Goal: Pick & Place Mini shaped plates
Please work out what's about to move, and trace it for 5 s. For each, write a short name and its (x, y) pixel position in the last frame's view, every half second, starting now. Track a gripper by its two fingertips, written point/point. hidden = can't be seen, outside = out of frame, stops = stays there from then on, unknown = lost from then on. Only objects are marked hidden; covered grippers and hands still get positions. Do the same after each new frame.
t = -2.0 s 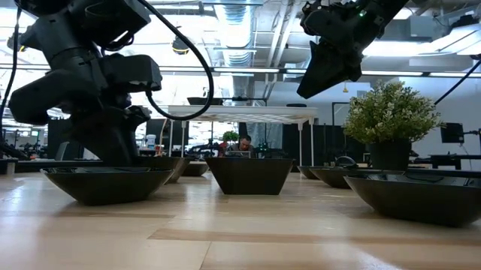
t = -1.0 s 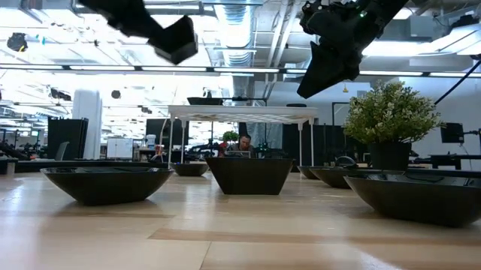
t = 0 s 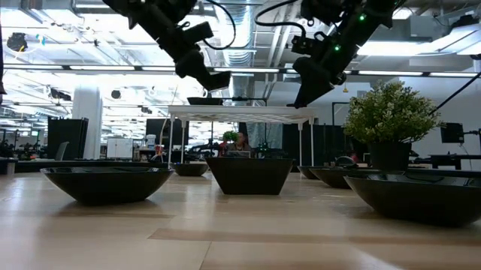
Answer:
black square mini bowl: (215, 81) (211, 89) (206, 97) (205, 99) stops
robot's left gripper: (213, 96)/(213, 96) (203, 109)/(203, 109) (203, 108)/(203, 110) (204, 104)/(204, 106) (201, 96)/(202, 98) (191, 46)/(193, 44) (169, 74)/(170, 68) (138, 99)/(138, 89) (131, 68)/(129, 55) (137, 70)/(136, 58) (138, 70)/(138, 59)
robot's right gripper: (293, 106)/(297, 106) (293, 107)/(297, 105) (293, 107)/(297, 106) (293, 107)/(297, 106) (293, 107)/(296, 106) (286, 95)/(289, 94) (286, 73)/(289, 74) (272, 40)/(275, 50) (241, 82)/(246, 90) (242, 151)/(247, 151) (242, 151)/(243, 146)

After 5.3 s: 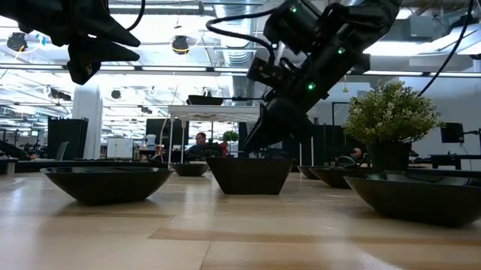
robot's left gripper: (138, 71)/(139, 59) (139, 71)/(139, 59) (139, 70)/(139, 59) (139, 70)/(139, 59) (138, 72)/(138, 60) (138, 72)/(138, 60) (151, 18)/(149, 3) outside outside outside outside
robot's right gripper: (242, 153)/(242, 148) (240, 167)/(239, 161) (242, 176)/(241, 170) (228, 154)/(229, 154) (206, 116)/(206, 116) (199, 101)/(200, 101) (191, 90)/(195, 93) (190, 83)/(194, 86) (262, 139)/(262, 138) (241, 136)/(242, 133) (232, 145)/(234, 143)

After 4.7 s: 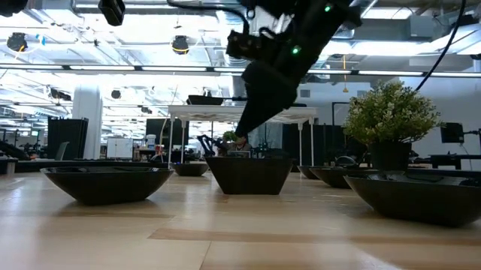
black square mini bowl: hidden hidden hidden hidden hidden (238, 158) (212, 93) (216, 66) (213, 63) (208, 73) (206, 86)
robot's left gripper: outside outside outside outside outside outside outside outside (167, 19)/(168, 6) (169, 29)/(172, 18) (170, 34)/(173, 25)
robot's right gripper: (236, 137)/(238, 134) (231, 149)/(233, 147) (231, 150)/(235, 146) (232, 175)/(237, 165) (233, 169)/(234, 167) (232, 156)/(232, 156) (207, 85)/(207, 85) (212, 51)/(212, 51) (211, 59)/(211, 59) (213, 67)/(213, 67) (207, 84)/(207, 84)

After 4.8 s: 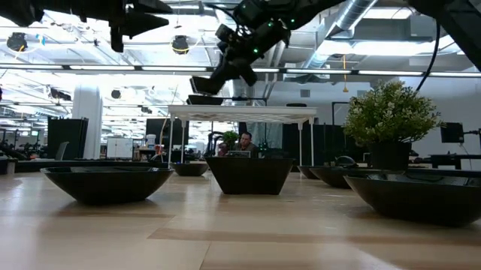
black square mini bowl: (206, 86) (206, 87) (206, 93) (205, 97) (205, 100) (205, 100) (205, 100) (205, 100) hidden hidden hidden
robot's left gripper: (170, 33)/(173, 23) (170, 35)/(173, 25) (170, 34)/(173, 25) (171, 32)/(174, 21) (170, 35)/(171, 23) (185, 35)/(185, 23) (190, 39)/(188, 28) (224, 57)/(224, 43) (254, 87)/(253, 74) (247, 138)/(243, 135) (253, 156)/(253, 157)
robot's right gripper: (207, 82)/(207, 82) (206, 84)/(206, 83) (207, 85)/(206, 83) (207, 85)/(207, 82) (225, 45)/(224, 46) (289, 23)/(285, 32) (337, 38)/(337, 46) (383, 79)/(382, 83) (404, 76)/(397, 79) (398, 79)/(391, 80) (397, 78)/(391, 79)

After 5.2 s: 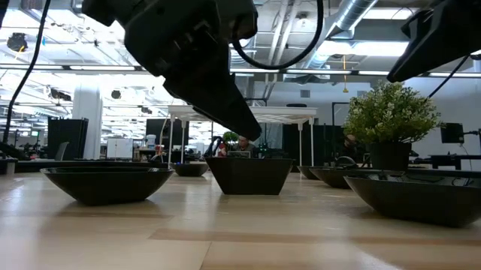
black square mini bowl: (250, 175) (250, 175) (250, 175) (250, 175) (251, 174) (257, 159) (260, 87) (222, 36) (204, 50) (200, 73) (204, 89)
robot's left gripper: (254, 159)/(254, 159) (252, 167)/(252, 168) (249, 176)/(247, 178) (248, 191)/(245, 195) (247, 192)/(246, 194) (251, 176)/(251, 176) (262, 79)/(262, 79) (222, 35)/(222, 35) (206, 55)/(207, 55) (195, 87)/(195, 87) (204, 95)/(204, 95)
robot's right gripper: (397, 78)/(390, 79) (395, 83)/(388, 84) (395, 85)/(389, 87) (394, 85)/(388, 86) (394, 84)/(388, 85) (397, 85)/(391, 87) (397, 85)/(390, 87) (367, 90)/(364, 90) (311, 91)/(313, 90) (304, 100)/(307, 100) (299, 99)/(303, 100)

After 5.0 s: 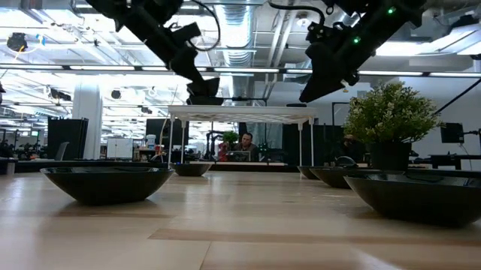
black square mini bowl: (204, 89) (204, 97) stops
black oval mini dish: (422, 199) (422, 199) (422, 199) (422, 199) (422, 199) (422, 199) (422, 199) (422, 199) (426, 200) (412, 182) (322, 103)
robot's left gripper: (204, 95)/(204, 95) (205, 101)/(205, 101) (204, 95)/(207, 97) (205, 46)/(207, 42) (189, 60)/(190, 52) (132, 95)/(128, 80) (116, 83)/(110, 62) (114, 78)/(108, 56) (115, 77)/(108, 54) (115, 76)/(108, 54) (108, 74)/(99, 50)
robot's right gripper: (299, 99)/(303, 100) (299, 100)/(303, 101) (300, 100)/(303, 101) (300, 97)/(303, 97) (317, 78)/(316, 81) (362, 61)/(360, 73) (399, 168)/(400, 175) (427, 187)/(425, 194) (427, 190)/(426, 192) (416, 178)/(416, 178) (312, 77)/(313, 77)

